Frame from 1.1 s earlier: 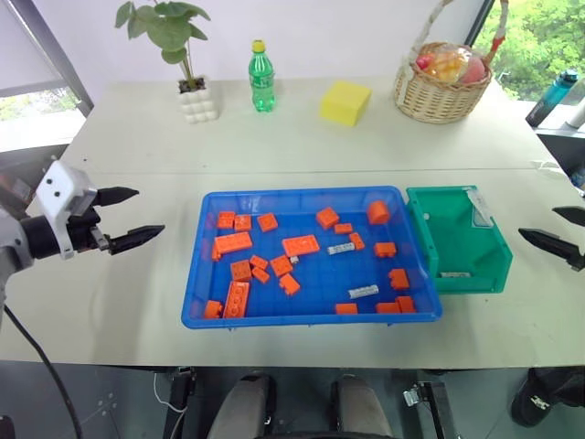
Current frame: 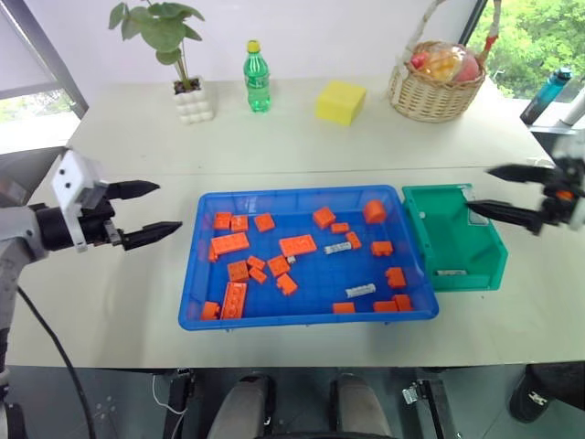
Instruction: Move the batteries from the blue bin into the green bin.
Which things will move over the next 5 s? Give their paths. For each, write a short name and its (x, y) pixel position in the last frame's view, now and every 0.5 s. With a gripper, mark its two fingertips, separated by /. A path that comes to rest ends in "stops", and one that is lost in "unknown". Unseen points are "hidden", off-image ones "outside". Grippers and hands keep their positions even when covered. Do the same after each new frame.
long orange brick: (297, 245) (297, 245) (292, 244) (259, 253) (220, 266) (222, 265) (222, 265) (224, 265) (230, 262) stops
gray battery: (288, 252) (288, 252) (284, 253) (283, 253) (285, 252) (285, 252) (286, 250) (322, 237) (456, 215) (446, 252) hidden
left gripper: (160, 187)/(183, 223) (205, 211)/(214, 258) (215, 217)/(223, 267) (218, 212)/(227, 263) (224, 206)/(233, 257) (238, 208)/(245, 257) (244, 207)/(249, 255) (244, 205)/(249, 252) (248, 202)/(252, 248) (254, 199)/(258, 245) (256, 202)/(260, 250)
right gripper: (485, 171)/(465, 204) (327, 205)/(331, 244) (293, 229)/(301, 255) (270, 235)/(267, 256) (250, 233)/(235, 257) (292, 216)/(276, 242) (288, 231)/(279, 252) (323, 231)/(318, 238) (457, 200)/(448, 208) (442, 190)/(425, 220) (369, 256)/(388, 296)

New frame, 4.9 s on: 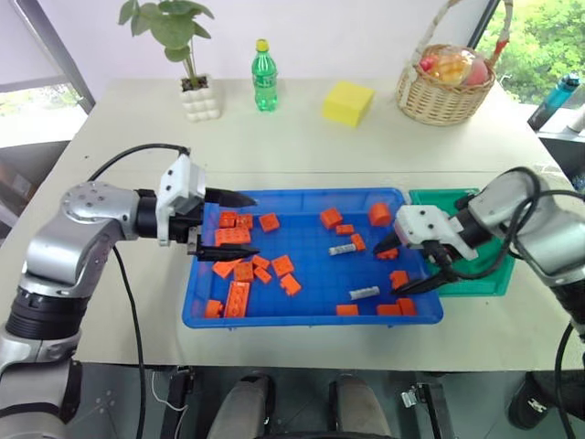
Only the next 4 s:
gray battery: (365, 294) (365, 294) (359, 293) (433, 204) (452, 234) (463, 252) hidden (467, 254) (471, 255)
gray battery: (342, 250) (342, 250) (342, 250) (349, 251) (345, 250) (342, 249) (344, 237) (372, 201) (451, 252)
left gripper: (257, 203)/(261, 251) (252, 200)/(257, 248) (251, 190)/(258, 238) (253, 193)/(260, 240) (258, 191)/(264, 238) (260, 192)/(266, 240) (257, 198)/(264, 246) (256, 193)/(264, 240) (251, 185)/(259, 229)
right gripper: (372, 252)/(391, 293) (358, 271)/(373, 310) (357, 286)/(360, 297) (439, 200)/(433, 210) (371, 209)/(369, 236) (330, 231)/(334, 262) (333, 233)/(334, 254) (366, 189)/(359, 201) (445, 206)/(425, 226)

